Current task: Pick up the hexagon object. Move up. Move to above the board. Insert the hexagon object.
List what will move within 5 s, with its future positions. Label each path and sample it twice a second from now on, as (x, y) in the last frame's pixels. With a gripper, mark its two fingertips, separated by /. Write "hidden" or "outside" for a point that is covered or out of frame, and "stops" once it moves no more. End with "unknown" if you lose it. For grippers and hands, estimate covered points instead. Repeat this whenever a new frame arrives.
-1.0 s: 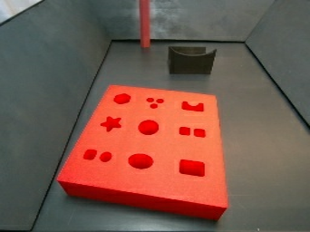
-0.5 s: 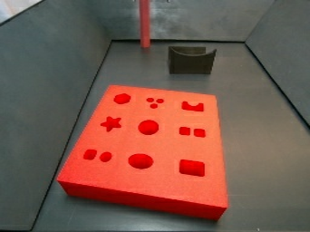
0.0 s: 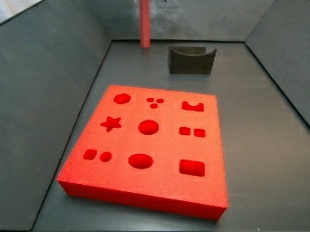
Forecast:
red hexagonal peg: (145, 23) (145, 23) (145, 23) (145, 23) (144, 23) (144, 23) (144, 22) (144, 18) (144, 11) (144, 4) hidden
gripper: (165, 2)/(138, 3) (160, 6)/(136, 8) (155, 13)/(137, 18) (153, 15)/(135, 19) (153, 15)/(134, 20) (148, 17)/(139, 19) (148, 16)/(140, 18) (149, 14)/(140, 15) outside/(140, 0) outside outside

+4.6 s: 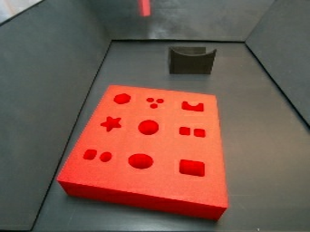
red hexagonal peg: (144, 2) hidden hidden hidden hidden (140, 0) (143, 4) (143, 6) (132, 19) (121, 38) (113, 54)
gripper: outside outside outside outside outside outside outside outside outside (132, 31)/(110, 31) (125, 48)/(105, 48)

